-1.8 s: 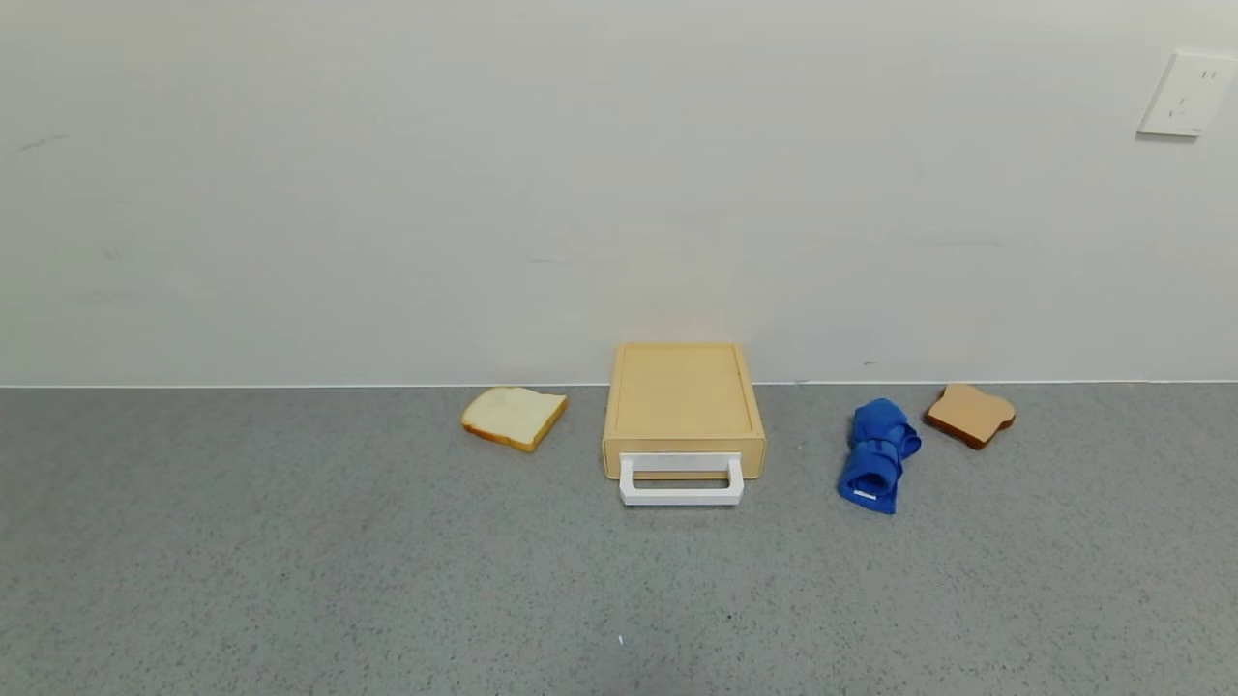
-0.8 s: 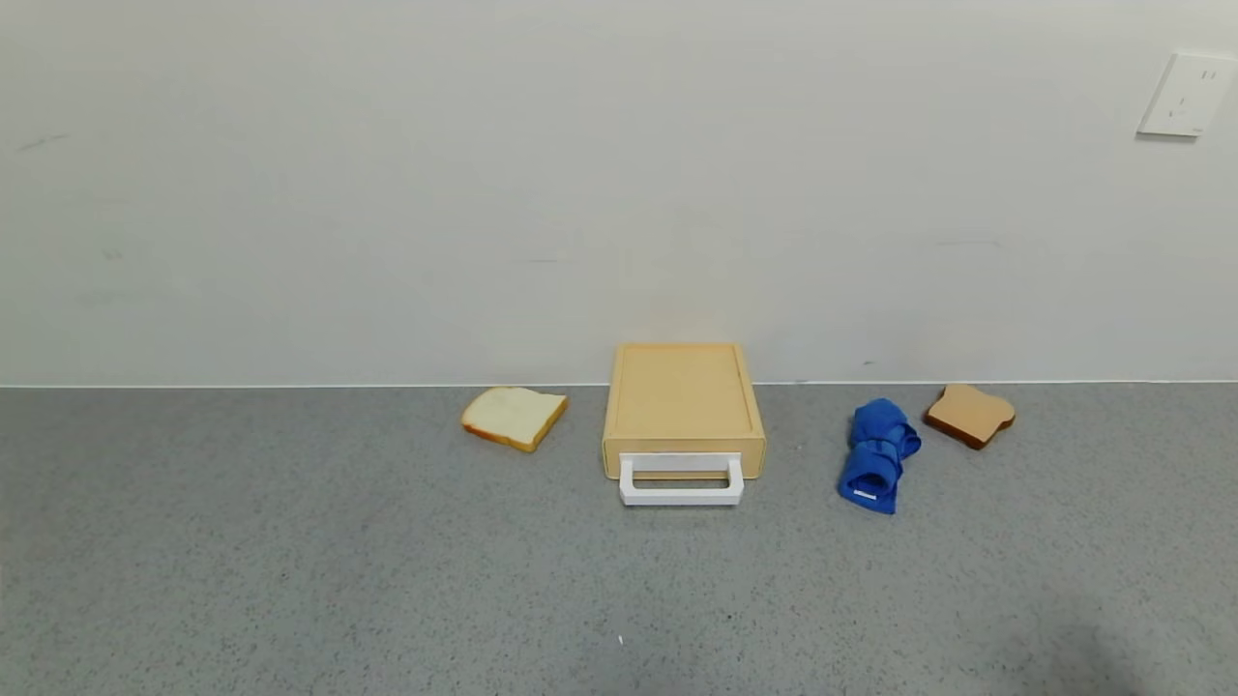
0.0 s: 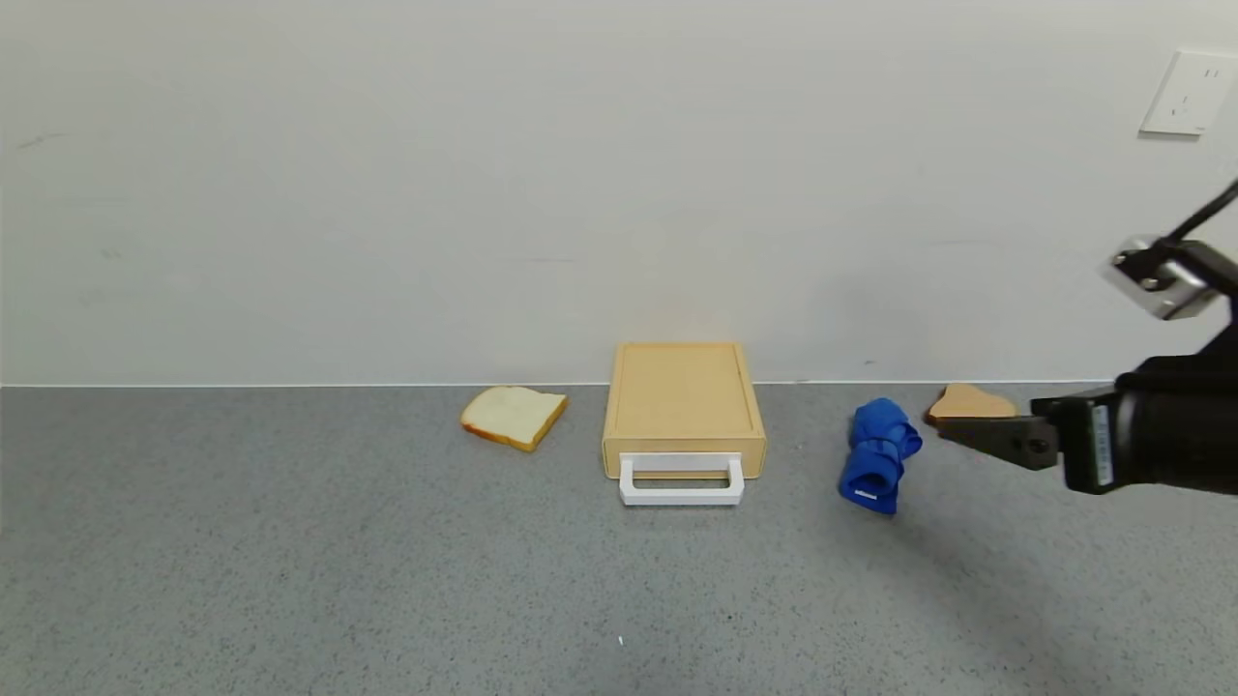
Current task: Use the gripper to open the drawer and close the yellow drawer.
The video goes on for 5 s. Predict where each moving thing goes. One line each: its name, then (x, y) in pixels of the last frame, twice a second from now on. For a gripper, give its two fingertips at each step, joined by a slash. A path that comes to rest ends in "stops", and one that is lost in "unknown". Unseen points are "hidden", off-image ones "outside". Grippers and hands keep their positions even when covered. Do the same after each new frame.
robot's right gripper: (958, 430)/(1049, 411) (796, 454)/(881, 439) (750, 483)/(794, 474) (732, 475)/(737, 474) (710, 464)/(714, 462) (693, 467)/(696, 464) (703, 479)/(706, 476) (714, 476)/(716, 473) (712, 475)/(714, 472) (686, 471)/(690, 468) (676, 474)/(680, 472)

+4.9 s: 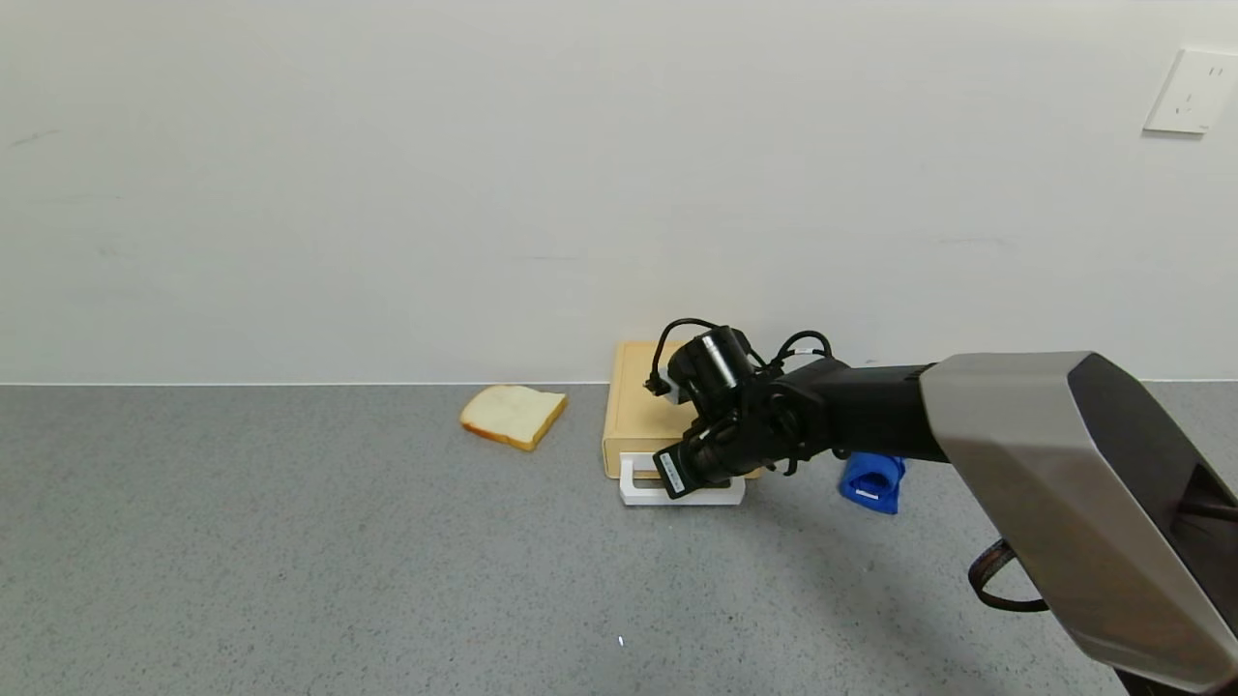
yellow drawer with white handle: (683, 425) (683, 426) (683, 430) (685, 444) (685, 461) (685, 480) (685, 497) (686, 513) (687, 528) stops
robot's right gripper: (677, 473)/(680, 472) (681, 485)/(685, 484) (690, 500)/(694, 499) (701, 524)/(706, 523) (701, 548)/(705, 547) (703, 575)/(708, 575) (706, 594)/(711, 593) (712, 610)/(718, 609) (715, 627)/(721, 626) (716, 627)/(722, 626) (734, 563)/(741, 562)

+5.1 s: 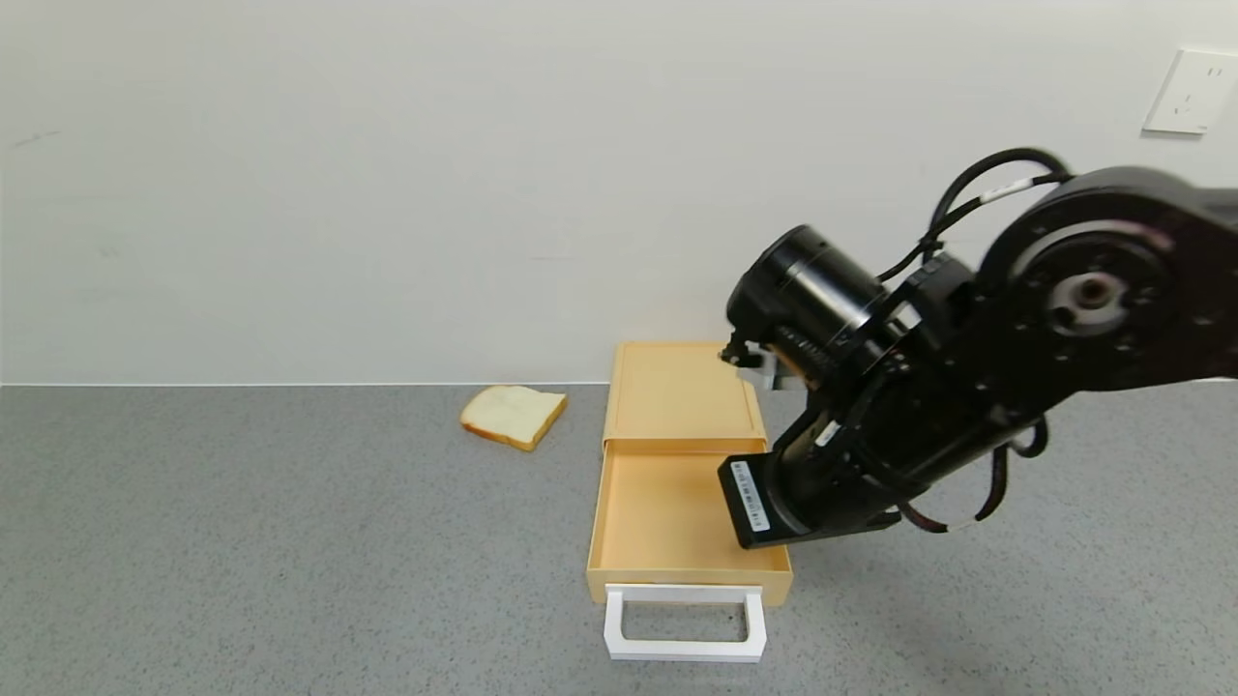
robot's right gripper: (756, 539)/(763, 538) (880, 472)/(886, 471) (934, 469)/(939, 468) (972, 506)/(977, 505) (971, 512)/(976, 511) (886, 498)/(891, 496) (773, 544)/(778, 543) (697, 612)/(703, 611) (686, 614)/(691, 613) (688, 604)/(693, 603) (684, 586)/(689, 585)

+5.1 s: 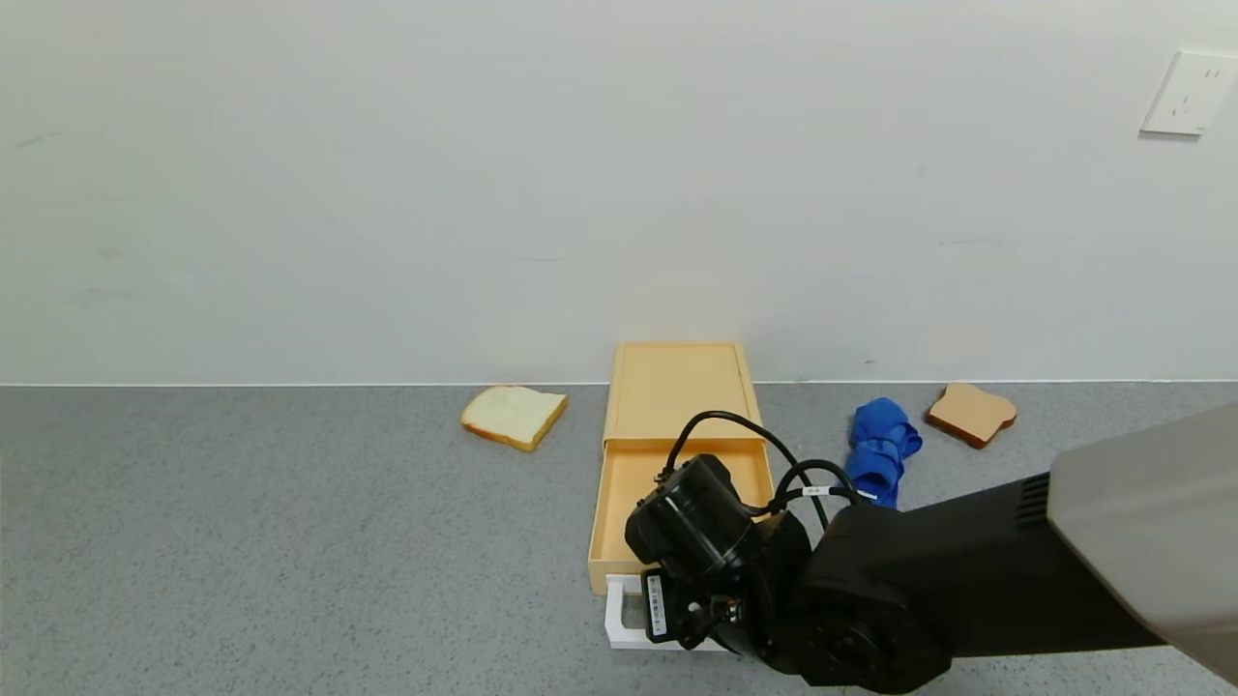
yellow drawer with white handle: (687, 528) (685, 508) (685, 483) (685, 465) (683, 450) (683, 440) (683, 433) stops
robot's right gripper: (685, 581)/(691, 580) (685, 557)/(690, 557) (685, 529)/(690, 529) (682, 499)/(687, 499) (682, 481)/(687, 481) (682, 470)/(687, 470) (679, 462)/(684, 462) (679, 458)/(683, 458) (681, 466)/(685, 465) (698, 453)/(703, 451) (783, 460)/(788, 458)

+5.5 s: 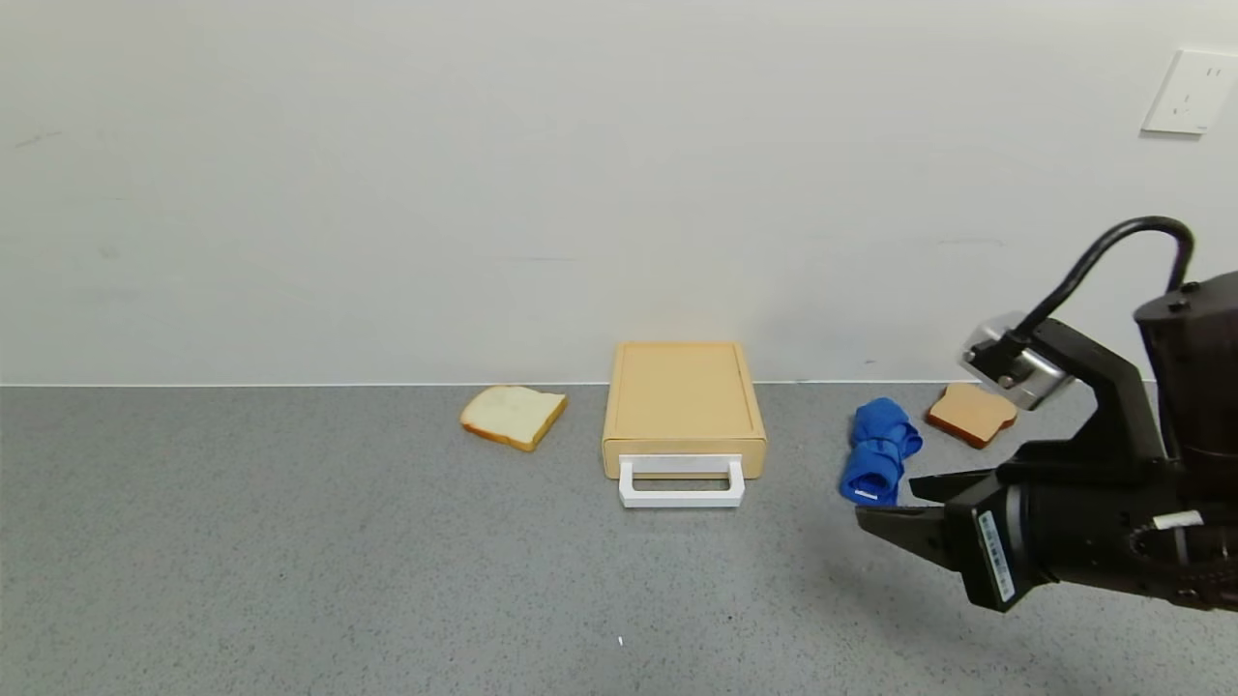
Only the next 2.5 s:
robot's right gripper: (865, 519)/(920, 489) (940, 550)/(1018, 508) (1121, 553)/(1227, 524) outside outside outside

